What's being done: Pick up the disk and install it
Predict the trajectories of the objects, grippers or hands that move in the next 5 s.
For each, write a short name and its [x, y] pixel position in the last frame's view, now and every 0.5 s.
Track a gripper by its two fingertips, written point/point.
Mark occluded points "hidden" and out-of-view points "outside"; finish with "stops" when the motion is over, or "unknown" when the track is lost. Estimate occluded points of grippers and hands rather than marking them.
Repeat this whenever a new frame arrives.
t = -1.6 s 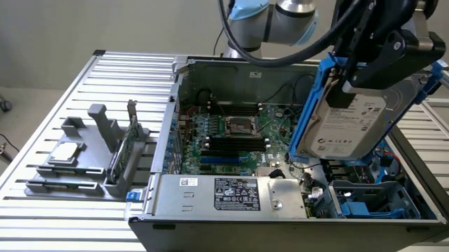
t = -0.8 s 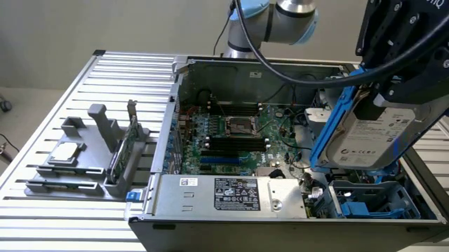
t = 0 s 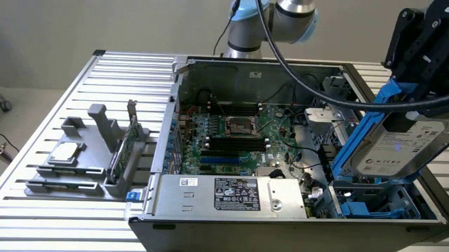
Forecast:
hard disk in blue caddy: [399, 139] [401, 143] [403, 148] [402, 150] [401, 152] [400, 155] [399, 156] [398, 158] stops
gripper: [385, 113]/[395, 128] [392, 120]/[403, 135] [391, 125]/[402, 140] [391, 125]/[401, 141] [390, 128]/[400, 143] [392, 131]/[401, 146] [392, 134]/[402, 150] [392, 135]/[402, 151] stops

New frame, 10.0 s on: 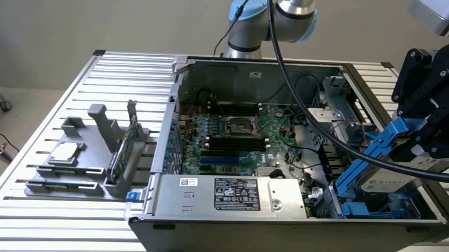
hard disk in blue caddy: [395, 165] [395, 165] [394, 165] [393, 166] [392, 167] [391, 168] [389, 169] [388, 170] [386, 171] [384, 172] [382, 174]
gripper: [393, 142]/[403, 159] [393, 143]/[403, 159] [392, 143]/[402, 160] [391, 144]/[401, 161] [391, 146]/[401, 163] [390, 148]/[400, 164] [388, 149]/[398, 165] [387, 150]/[396, 166] [385, 151]/[395, 167] [384, 153]/[393, 170] [382, 156]/[391, 173]

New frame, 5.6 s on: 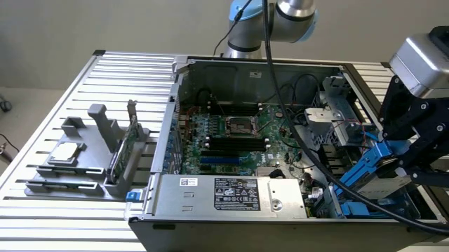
hard disk in blue caddy: [380, 176] [380, 176] [379, 177] [378, 177] [378, 177] [362, 193] [350, 205] stops
gripper: [379, 159]/[388, 176] [377, 159]/[386, 176] [377, 158]/[386, 175] [377, 158]/[386, 175] [377, 158]/[386, 175] [376, 155]/[388, 177] [375, 151]/[390, 180] [376, 151]/[392, 181] [382, 152]/[398, 181] [389, 162]/[398, 179] [392, 170]/[394, 175]

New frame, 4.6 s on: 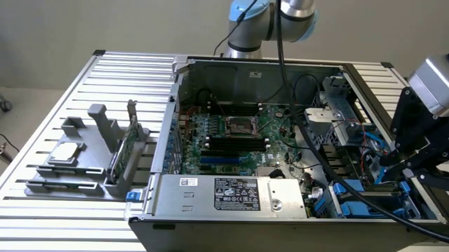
gripper: [390, 164]/[397, 177] [391, 171]/[394, 175] [389, 173]/[391, 178] [386, 175]/[388, 180] [383, 178]/[385, 182] [380, 181]/[382, 185] [376, 183]/[379, 188] [373, 186]/[375, 191] [372, 188]/[374, 192] [371, 188]/[373, 193] [375, 185]/[377, 189]

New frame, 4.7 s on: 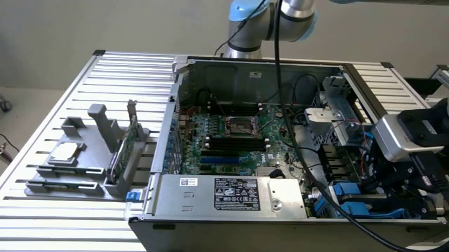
gripper: [372, 188]/[373, 192] [378, 182]/[380, 186] [384, 176]/[386, 180] [388, 171]/[391, 177] [386, 166]/[394, 180] stops

